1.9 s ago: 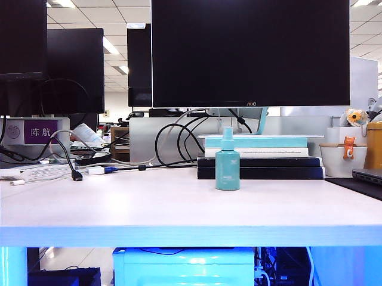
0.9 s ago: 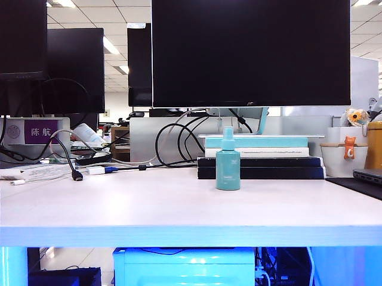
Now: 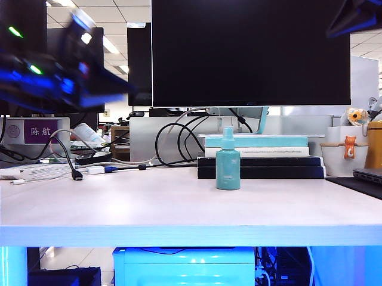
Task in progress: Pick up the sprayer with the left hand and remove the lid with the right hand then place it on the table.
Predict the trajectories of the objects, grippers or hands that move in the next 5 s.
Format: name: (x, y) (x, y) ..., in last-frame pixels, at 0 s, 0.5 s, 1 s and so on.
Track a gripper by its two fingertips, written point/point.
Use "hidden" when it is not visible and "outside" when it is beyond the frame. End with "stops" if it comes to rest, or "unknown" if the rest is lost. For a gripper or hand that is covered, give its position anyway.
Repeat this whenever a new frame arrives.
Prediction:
teal spray bottle: (228, 163) (228, 163) (234, 163) (240, 163) (250, 147) (261, 108) (296, 92) (317, 86) (319, 103) (242, 128) (205, 151)
clear plastic lid: (228, 132) (228, 132) (234, 132) (240, 132) (247, 114) (254, 75) (287, 55) (307, 47) (312, 52) (288, 110) (281, 146)
robot's left gripper: (128, 97)/(140, 90) (176, 139)/(186, 138) (223, 156)/(232, 152) (244, 171)/(257, 168) (265, 165)/(271, 157) (273, 116)/(274, 101) (333, 96)/(331, 74) (335, 96)/(333, 74) (334, 114)/(341, 95) (232, 151)/(241, 146) (213, 168)/(223, 168)
robot's right gripper: (324, 28)/(326, 29) (325, 43)/(333, 48) (322, 39)/(330, 44) (322, 42)/(330, 48) (320, 41)/(328, 47) (308, 39)/(314, 47) (296, 38)/(305, 60) (299, 44)/(301, 51) (304, 42)/(308, 47) (279, 96)/(284, 99) (267, 151)/(273, 153)

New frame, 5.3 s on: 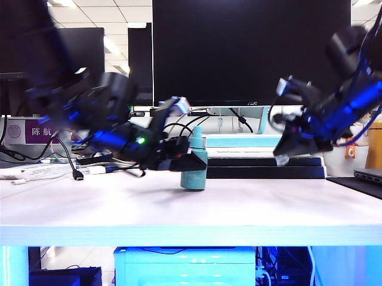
teal spray bottle: (195, 163) (189, 158) (185, 163) stops
clear plastic lid: (281, 159) (280, 184) (270, 185) (257, 187) (265, 187) (263, 187) stops
robot's left gripper: (199, 167)/(211, 167) (193, 162)/(205, 162) (185, 160)/(213, 158) (153, 79)/(181, 75) outside outside outside outside outside outside outside
robot's right gripper: (268, 154)/(274, 156) (266, 182)/(271, 183) (253, 174)/(281, 183) (258, 63)/(288, 78) outside outside outside outside outside outside outside

